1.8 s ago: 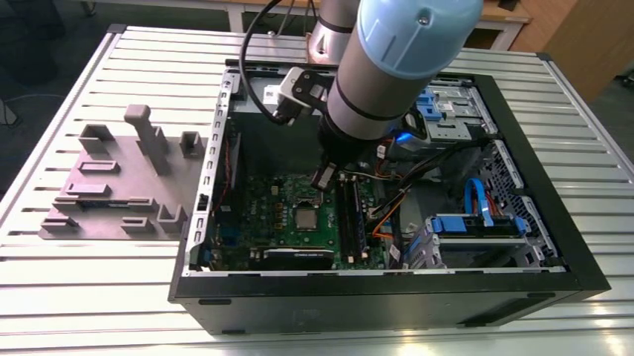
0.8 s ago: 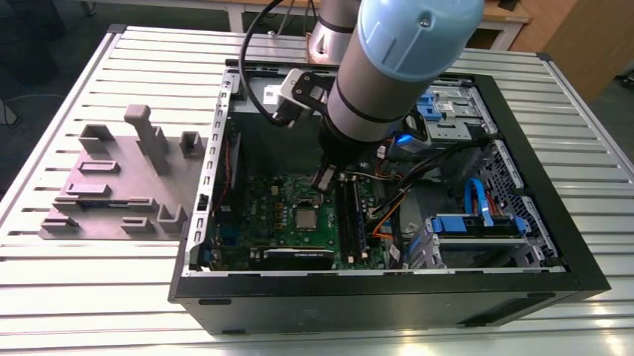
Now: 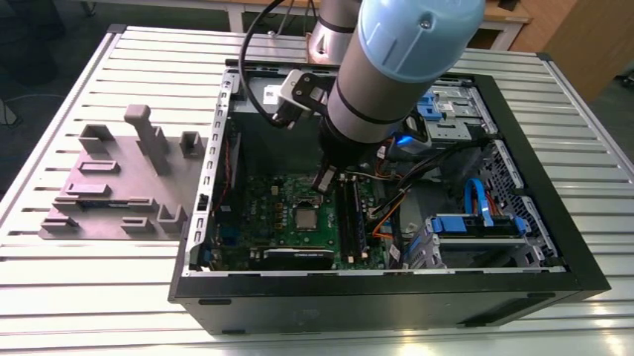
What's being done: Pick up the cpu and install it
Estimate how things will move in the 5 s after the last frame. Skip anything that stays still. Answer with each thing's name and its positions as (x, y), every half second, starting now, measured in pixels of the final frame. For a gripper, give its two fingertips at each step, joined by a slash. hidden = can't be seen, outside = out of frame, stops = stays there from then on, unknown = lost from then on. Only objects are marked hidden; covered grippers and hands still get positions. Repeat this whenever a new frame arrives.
metal CPU socket load plate: (306, 200) (306, 200) (306, 201) (306, 202) (306, 203) (306, 206) (306, 211) (306, 216) stops

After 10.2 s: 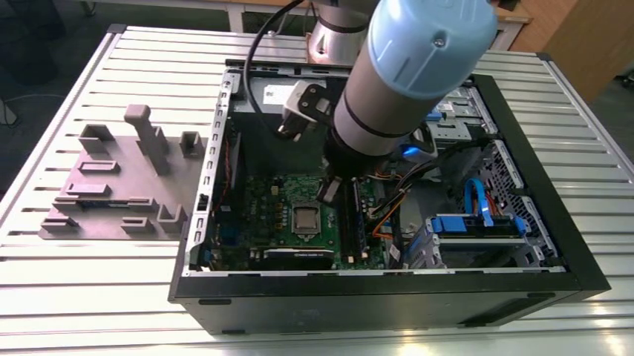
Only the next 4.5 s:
gripper: (333, 187)/(333, 187) (335, 185)/(335, 185) (336, 181)/(336, 181) (338, 177)/(338, 177) (339, 174)/(339, 174) (340, 172)/(340, 172) (340, 173)/(340, 173) (338, 173)/(338, 173) stops

